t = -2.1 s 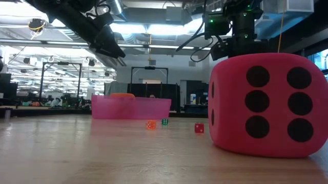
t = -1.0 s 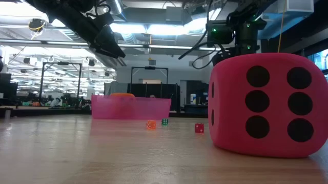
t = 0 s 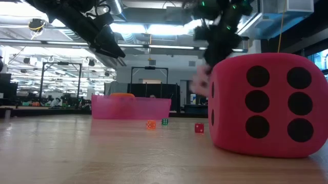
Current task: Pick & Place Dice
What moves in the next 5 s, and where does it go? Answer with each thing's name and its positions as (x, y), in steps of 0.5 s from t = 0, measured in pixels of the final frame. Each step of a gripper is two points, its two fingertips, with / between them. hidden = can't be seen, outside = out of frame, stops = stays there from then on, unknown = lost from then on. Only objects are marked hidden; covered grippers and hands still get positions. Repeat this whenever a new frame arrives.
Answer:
light pink foam die: (205, 81) (185, 81) (166, 81) (154, 82) (153, 85) (152, 88) (150, 87) (149, 87) (151, 91) (153, 98) (154, 105)
robot's left gripper: (115, 58)/(123, 57) (116, 58)/(123, 57) (122, 48)/(132, 42) (113, 48)/(126, 47) (127, 55)/(134, 51) (144, 66)/(145, 65) (147, 66)/(147, 66) (149, 65)/(149, 65) (149, 79)/(149, 79) (142, 84)/(142, 84) (141, 82)/(141, 82)
robot's right gripper: (207, 73)/(202, 76) (161, 51)/(165, 53) (151, 74)/(161, 72) (147, 83)/(159, 84) (147, 83)/(159, 84) (147, 83)/(159, 84) (146, 82)/(159, 85) (145, 80)/(157, 84) (146, 82)/(159, 86) (144, 79)/(154, 85) (146, 83)/(157, 87)

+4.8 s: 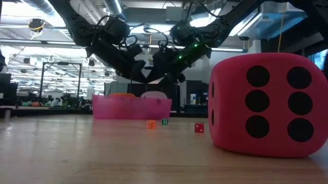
light pink foam die: (154, 104) (155, 106) (155, 106) (155, 106) (155, 106) (154, 106) (154, 105) (154, 106) (155, 106) (159, 106) (160, 106)
orange foam die: (122, 105) (122, 105) (122, 105) (122, 105) (129, 103) (129, 102) (129, 101) (129, 102) (131, 102) (134, 103) (135, 104)
robot's left gripper: (142, 83)/(142, 83) (134, 85)/(134, 85) (108, 82)/(108, 82) (103, 98)/(103, 98) (120, 95)/(120, 95) (122, 93)/(122, 93) (122, 94)/(122, 94) (122, 94)/(122, 94) (122, 94)/(122, 94) (122, 94)/(122, 94) (120, 95)/(120, 95)
robot's right gripper: (146, 82)/(157, 86) (148, 85)/(158, 88) (151, 87)/(157, 89) (154, 90)/(158, 91) (156, 92)/(159, 94) (151, 84)/(153, 86) (150, 90)/(150, 90) (159, 84)/(159, 84) (155, 96)/(155, 96) (163, 95)/(163, 96) (163, 92)/(163, 92)

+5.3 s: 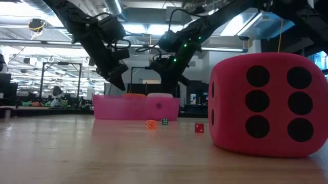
light pink foam die: (160, 106) (159, 106) (159, 106) (156, 106) stops
orange foam die: (134, 105) (134, 105) (134, 105) (136, 105) (140, 105) (142, 105) (142, 105) stops
robot's left gripper: (121, 91)/(121, 91) (125, 92)/(125, 92) (133, 87)/(133, 87) (124, 105)/(124, 105) (125, 103)/(125, 103) (131, 85)/(131, 85) (121, 90)/(121, 90) (126, 98)/(126, 98) (131, 97)/(131, 97) (135, 99)/(135, 99) (136, 102)/(136, 102)
robot's right gripper: (159, 95)/(159, 95) (156, 99)/(156, 99) (156, 99)/(156, 99) (155, 98)/(155, 98) (156, 99)/(156, 99) (157, 92)/(157, 92) (172, 97)/(173, 97) (170, 96)/(171, 96) (162, 93)/(162, 93) (170, 96)/(170, 96) (167, 99)/(168, 99)

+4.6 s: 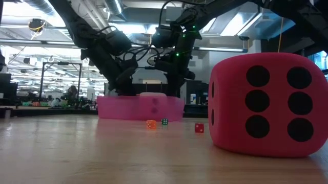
light pink foam die: (153, 106) (152, 106) (147, 104) (150, 102) (155, 103) (158, 106) stops
robot's left gripper: (134, 101)/(134, 101) (137, 102)/(137, 102) (142, 96)/(142, 96) (146, 95)/(146, 95) (147, 94)/(147, 94) (147, 94)/(148, 94) (148, 94)/(148, 94) (140, 85)/(140, 85) (141, 82)/(141, 82) (140, 102)/(140, 102) (140, 103)/(140, 103)
robot's right gripper: (170, 96)/(170, 97) (167, 99)/(167, 99) (164, 98)/(164, 98) (167, 93)/(167, 93) (175, 93)/(175, 93) (173, 93)/(173, 93) (166, 91)/(166, 91) (165, 86)/(165, 86) (164, 94)/(164, 94) (163, 105)/(163, 105) (167, 107)/(167, 107)

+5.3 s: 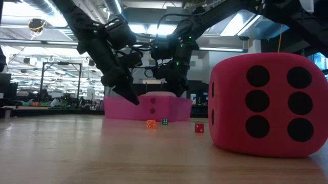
orange foam die: (150, 105) (151, 105) (151, 105) (152, 105) (152, 105) (152, 105) (152, 105) (157, 104) (166, 103) (172, 105) (174, 105)
robot's left gripper: (140, 102)/(140, 102) (141, 80)/(141, 80) (137, 96)/(137, 96) (139, 96)/(139, 96) (141, 94)/(141, 94) (145, 92)/(145, 92) (143, 91)/(143, 91) (148, 104)/(148, 104) (159, 99)/(159, 99) (164, 99)/(164, 99) (167, 99)/(167, 99)
robot's right gripper: (169, 107)/(169, 107) (178, 95)/(178, 95) (192, 95)/(192, 95) (209, 60)/(209, 60) (196, 100)/(196, 100) (191, 110)/(191, 110) stops

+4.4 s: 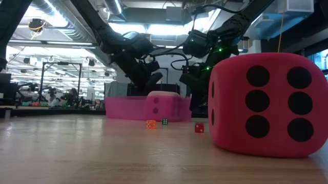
orange foam die: (171, 105) (174, 105) (176, 105) stops
robot's left gripper: (161, 100)/(161, 100) (167, 99)/(167, 99) (164, 93)/(164, 93) (163, 44)/(163, 44) (173, 20)/(173, 18) (247, 29)/(250, 5) (271, 22)/outside (275, 6)/outside outside outside (271, 2)/outside
robot's right gripper: (190, 110)/(191, 110) (190, 110)/(190, 110) (194, 103)/(194, 103) (205, 53)/(205, 53) (213, 5)/(213, 5) (233, 1)/(233, 2) outside outside outside stops

